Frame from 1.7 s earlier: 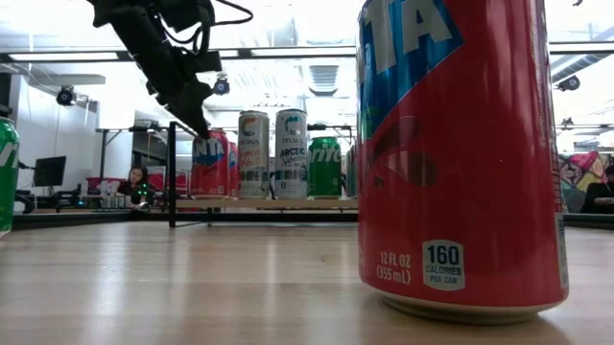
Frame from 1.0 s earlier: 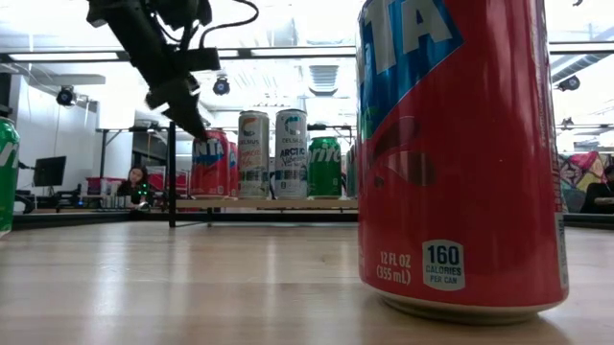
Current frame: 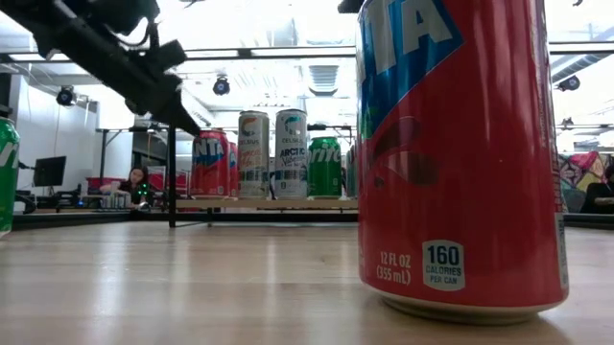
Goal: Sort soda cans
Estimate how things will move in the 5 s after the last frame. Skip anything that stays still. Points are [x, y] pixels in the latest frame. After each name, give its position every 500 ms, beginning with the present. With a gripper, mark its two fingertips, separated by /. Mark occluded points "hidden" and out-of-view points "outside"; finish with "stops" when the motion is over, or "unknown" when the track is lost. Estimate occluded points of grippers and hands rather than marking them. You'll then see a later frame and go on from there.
robot's left gripper: [202, 133]/[202, 133] [208, 139]/[208, 139] [210, 138]/[210, 138] [212, 148]/[212, 148] [215, 155]/[215, 155] [222, 148]/[222, 148] [213, 136]/[213, 136] [216, 147]/[216, 147] [225, 136]/[225, 136] [246, 67]/[246, 67] [253, 26]/[253, 26]
robot's right gripper: [337, 12]/[337, 12] [336, 38]/[336, 38] [330, 55]/[330, 55] [330, 57]/[330, 57] [330, 58]/[330, 58] [331, 58]/[331, 58] [331, 58]/[331, 58] [332, 60]/[332, 60] [332, 61]/[332, 61] [333, 56]/[333, 56] [345, 9]/[345, 9]

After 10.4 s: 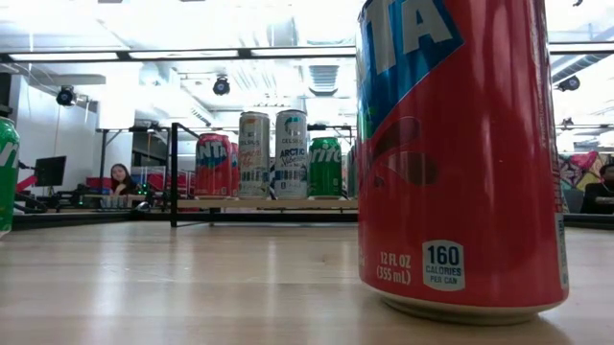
slim white Celsius can: hidden hidden hidden hidden hidden [374, 74] [363, 84] [339, 102] [315, 105] [306, 97] [295, 87]
robot's left gripper: outside outside outside outside outside [284, 11]/[284, 11] [293, 5]/[293, 5] [265, 39]/[265, 39] [262, 66]/[260, 63] [265, 81]/[262, 66] [264, 84]/[260, 65]
robot's right gripper: outside outside outside outside outside/[570, 14] [410, 23]/[417, 40] [381, 47]/[387, 59] [355, 75]/[359, 82] [323, 82]/[330, 88] [312, 73]/[319, 79] [299, 62]/[306, 68]

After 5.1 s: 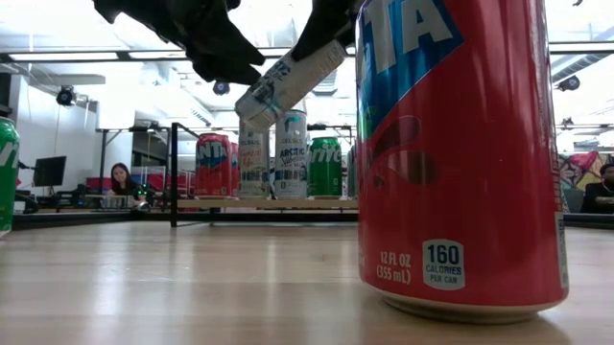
slim white Celsius can: [291, 84] [285, 77] [283, 63] [273, 35] [261, 17] [253, 10] [244, 3] [250, 3] [257, 3] [268, 5] [276, 14]
robot's left gripper: [266, 83]/[263, 65] [282, 101]/[284, 90] [287, 93]/[290, 85] [284, 59]/[288, 47] [271, 6]/outside outside outside outside outside outside outside
robot's right gripper: [297, 60]/[305, 67] [291, 53]/[299, 61] [284, 45]/[294, 56] outside outside outside outside outside outside outside outside

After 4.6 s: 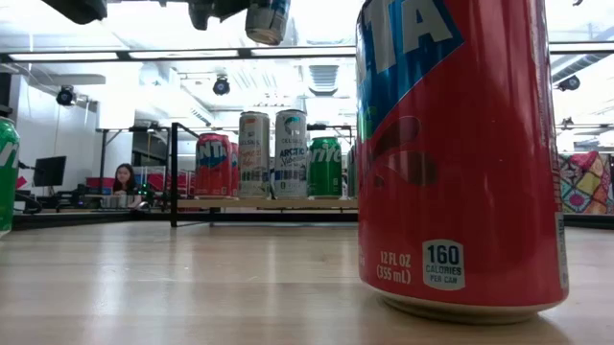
slim white Celsius can: [270, 6] [277, 16] [275, 45] [274, 74] [274, 98] [273, 119] [272, 132] [272, 137] [276, 104] [281, 48] [279, 21]
robot's left gripper: outside outside outside outside outside outside outside outside [208, 0]/outside [236, 15]/[245, 7] [272, 22]/[277, 15]
robot's right gripper: outside outside [260, 20]/[271, 26] [261, 36]/[272, 41] [259, 78]/[270, 81] [261, 90]/[271, 93] [256, 100]/[266, 103] [257, 105]/[268, 108] [259, 89]/[270, 92] [276, 0]/[284, 6] outside

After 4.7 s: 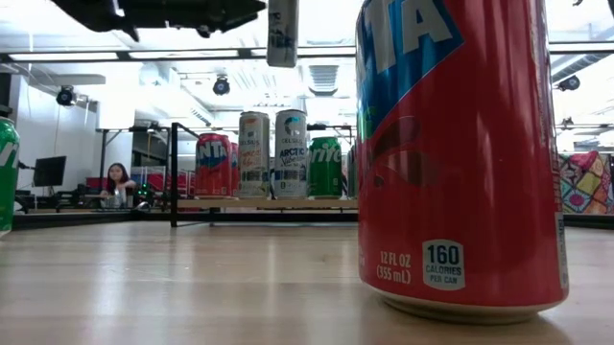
slim white Celsius can: [283, 25] [277, 18] [271, 12] [268, 8] hidden hidden hidden hidden hidden hidden hidden
robot's left gripper: [257, 16]/[265, 8] [278, 28]/[284, 20] [289, 32]/[294, 25] outside outside outside outside outside outside outside outside
robot's right gripper: outside outside outside outside outside outside outside/[282, 3] outside/[284, 5] [287, 3]/[292, 13] [296, 24]/[301, 30] [304, 39]/[308, 43]

